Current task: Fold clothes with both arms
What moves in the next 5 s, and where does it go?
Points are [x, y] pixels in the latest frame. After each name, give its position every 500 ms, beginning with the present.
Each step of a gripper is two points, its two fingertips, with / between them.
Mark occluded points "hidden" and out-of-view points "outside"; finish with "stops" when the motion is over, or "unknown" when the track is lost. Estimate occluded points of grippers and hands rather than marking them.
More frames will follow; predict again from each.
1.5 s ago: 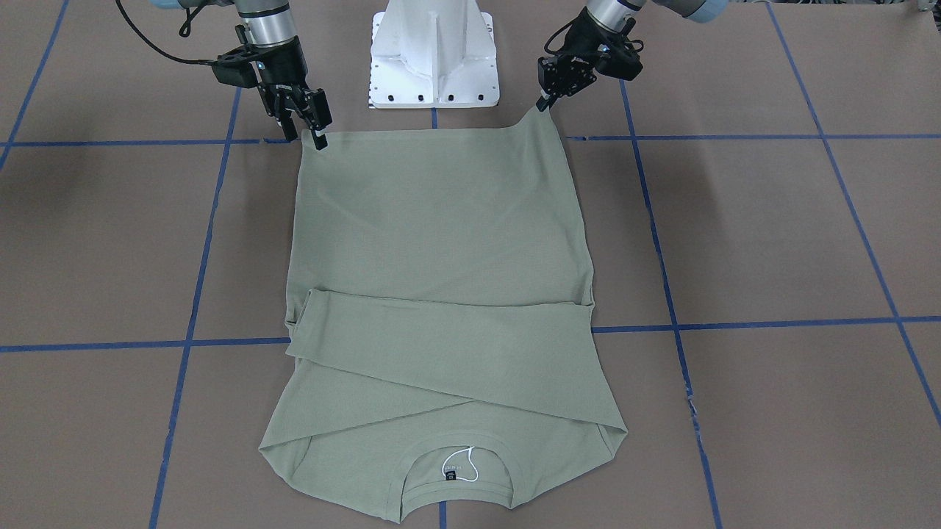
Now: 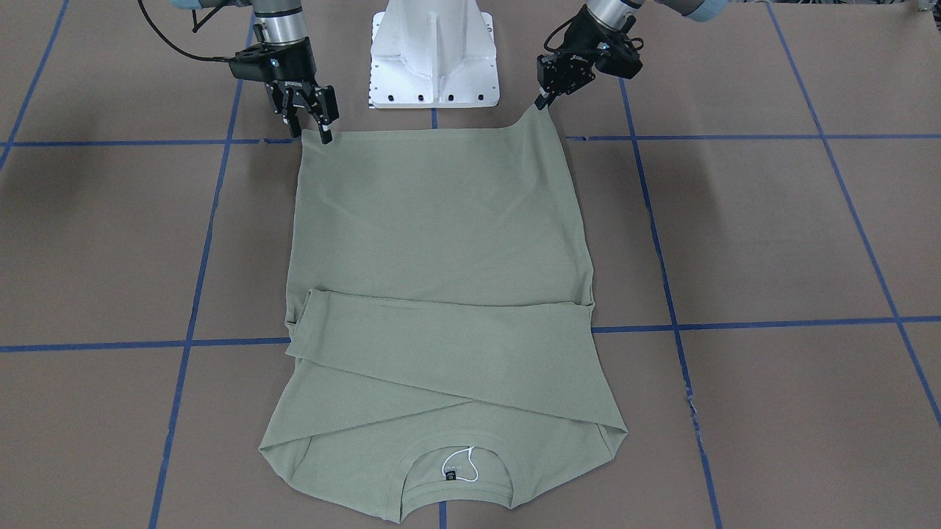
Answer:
sage green long-sleeve shirt: [441, 316] [441, 316] [441, 316] [441, 308] [440, 275] [438, 242] [440, 256] [443, 286] [445, 297] [447, 302] [448, 305]
robot's left gripper: [540, 109]/[538, 109] [540, 108]/[538, 108] [539, 107]/[537, 107] [534, 99]/[533, 98] [538, 18]/[536, 18] [536, 22]/[535, 21] [581, 98]/[578, 97] [583, 196]/[581, 195] [594, 279]/[591, 279] [607, 310]/[605, 310] [627, 329]/[625, 329]
robot's right gripper: [327, 146]/[298, 140] [327, 144]/[300, 139] [319, 149]/[305, 147] [308, 141]/[307, 141] [281, 68]/[280, 67] [292, 62]/[290, 61] [303, 140]/[301, 139] [293, 240]/[290, 239] [310, 304]/[308, 304] [314, 355]/[312, 354] [291, 375]/[288, 374]

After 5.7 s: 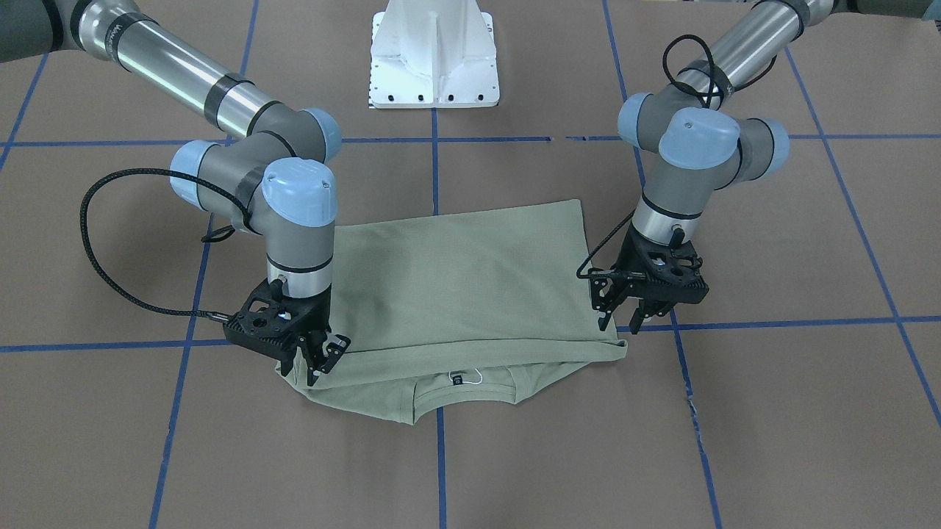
sage green long-sleeve shirt: [448, 306] [448, 306] [448, 306] [448, 306] [448, 306] [448, 306] [448, 306] [448, 306] [448, 306] [448, 306] [469, 314]
robot's left gripper: [630, 330]/[604, 327] [634, 287]/[581, 273] [623, 220]/[574, 203] [609, 175]/[563, 160] [584, 179]/[548, 170] [579, 194]/[546, 186] [580, 202]/[553, 196] [585, 210]/[560, 204] [582, 211]/[562, 207] [566, 210]/[566, 210] [620, 251]/[619, 251]
robot's right gripper: [309, 383]/[289, 376] [305, 352]/[248, 343] [290, 347]/[229, 339] [286, 341]/[225, 334] [289, 332]/[229, 326] [287, 322]/[226, 318] [283, 320]/[222, 315] stops

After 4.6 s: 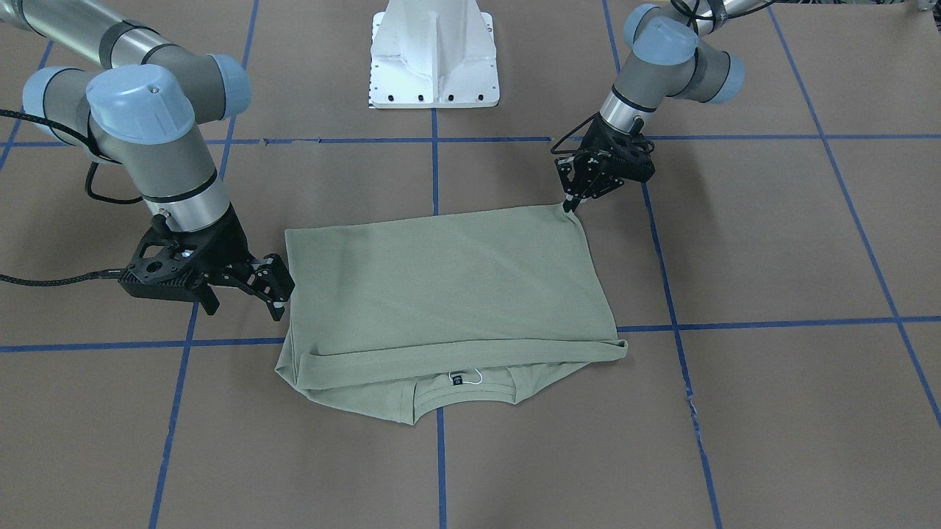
sage green long-sleeve shirt: [448, 306] [472, 315] [504, 336] [545, 370] [563, 383] stops
robot's left gripper: [568, 211]/[567, 211] [636, 262]/[635, 262] [716, 357]/[715, 357] [736, 455]/[735, 455] [788, 462]/[759, 455] [789, 430]/[726, 403] [729, 380]/[673, 356] [706, 365]/[654, 342] stops
robot's right gripper: [278, 317]/[217, 312] [279, 317]/[219, 312] [281, 317]/[221, 312] [284, 315]/[223, 311] [296, 312]/[237, 308] [323, 311]/[263, 307] [374, 330]/[317, 323] [392, 333]/[342, 325] [418, 332]/[377, 326] [440, 335]/[405, 330] [437, 328]/[411, 324]

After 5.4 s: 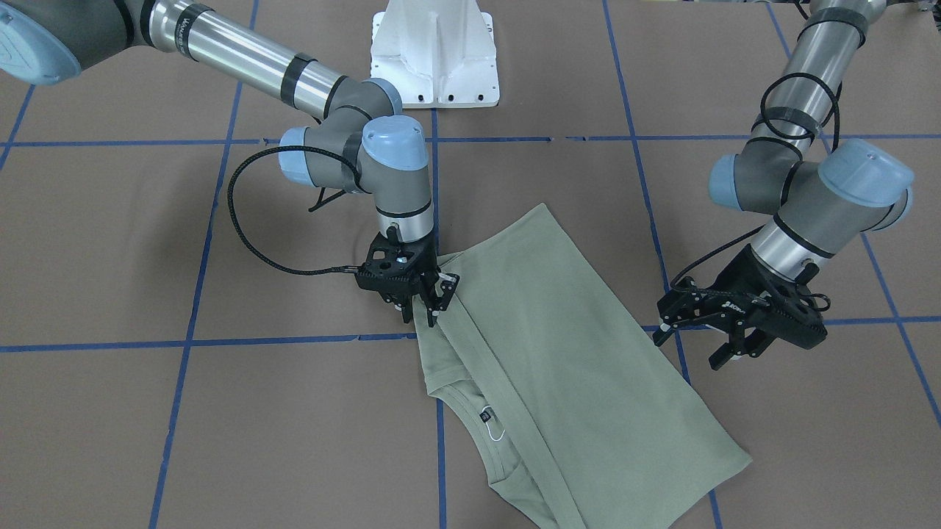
sage green long-sleeve shirt: [566, 385] [566, 385] [565, 384] [544, 368] [516, 344] [486, 316] [456, 288] stops
robot's right gripper: [433, 326]/[410, 322] [431, 323]/[409, 320] [424, 320]/[421, 319] [405, 277]/[404, 277] [380, 193]/[379, 193] [364, 162]/[363, 162] [382, 152]/[352, 150] [402, 154]/[353, 154] [401, 160]/[356, 160] [400, 164]/[365, 164] [400, 162]/[370, 162]

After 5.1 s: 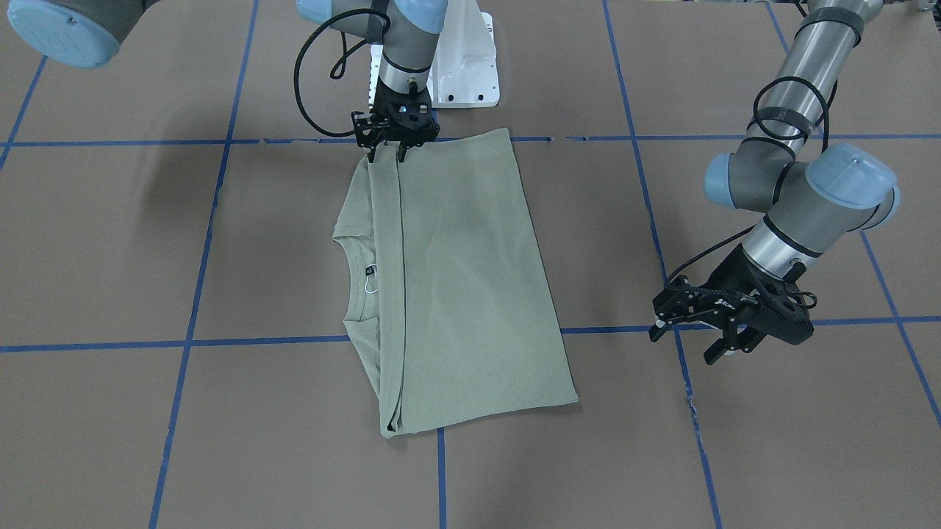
robot's right gripper: [400, 161]/[371, 161] [397, 160]/[375, 161] [399, 160]/[378, 161] [396, 161]/[384, 161] [380, 154]/[379, 154] [345, 151]/[345, 151] [331, 152]/[330, 152] [362, 156]/[324, 153] [380, 169]/[330, 168] [384, 192]/[335, 194] [380, 208]/[331, 210]

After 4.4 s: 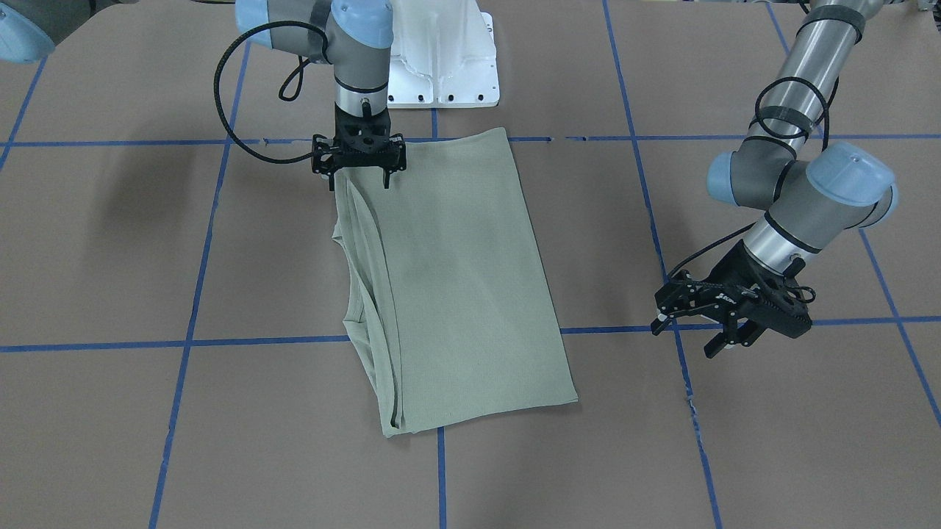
robot's left gripper: [703, 353]/[654, 332] [701, 353]/[652, 331] [700, 352]/[651, 330] [700, 352]/[651, 330] [699, 351]/[650, 329] [698, 351]/[649, 329] [698, 351]/[649, 329] [698, 351]/[650, 329] [697, 350]/[648, 328] [675, 323]/[628, 300] [606, 231]/[562, 212]
robot's right gripper: [384, 188]/[334, 191] [382, 206]/[333, 209] [361, 214]/[312, 215] [324, 230]/[272, 228] [326, 238]/[271, 235] [382, 269]/[328, 269] [396, 306]/[342, 306] [372, 322]/[318, 320] [306, 339]/[248, 336] [310, 302]/[246, 304] [297, 232]/[236, 233]

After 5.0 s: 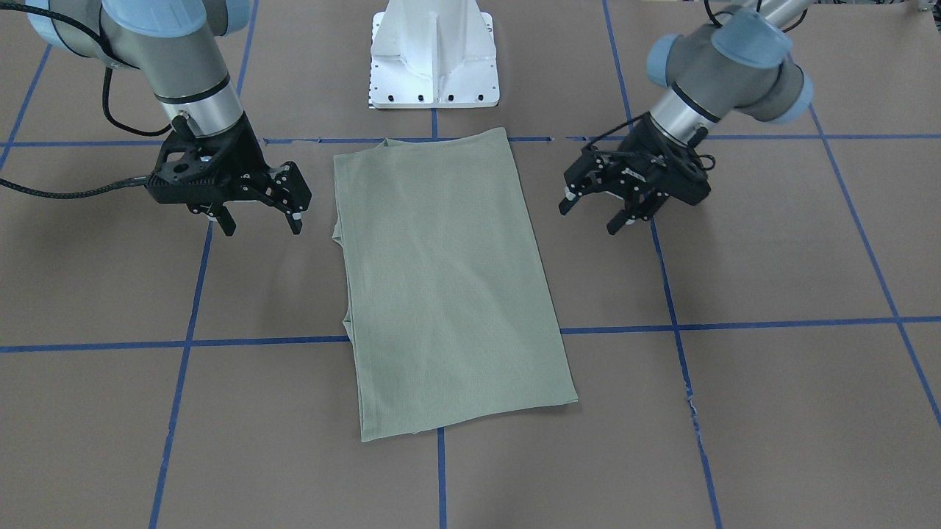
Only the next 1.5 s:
robot's left gripper: [608, 232]/[564, 213] [544, 171]/[503, 161] [523, 146]/[489, 143] [518, 140]/[487, 138]
robot's right gripper: [297, 232]/[235, 234] [300, 205]/[252, 205] [305, 197]/[260, 197] [307, 196]/[263, 196]

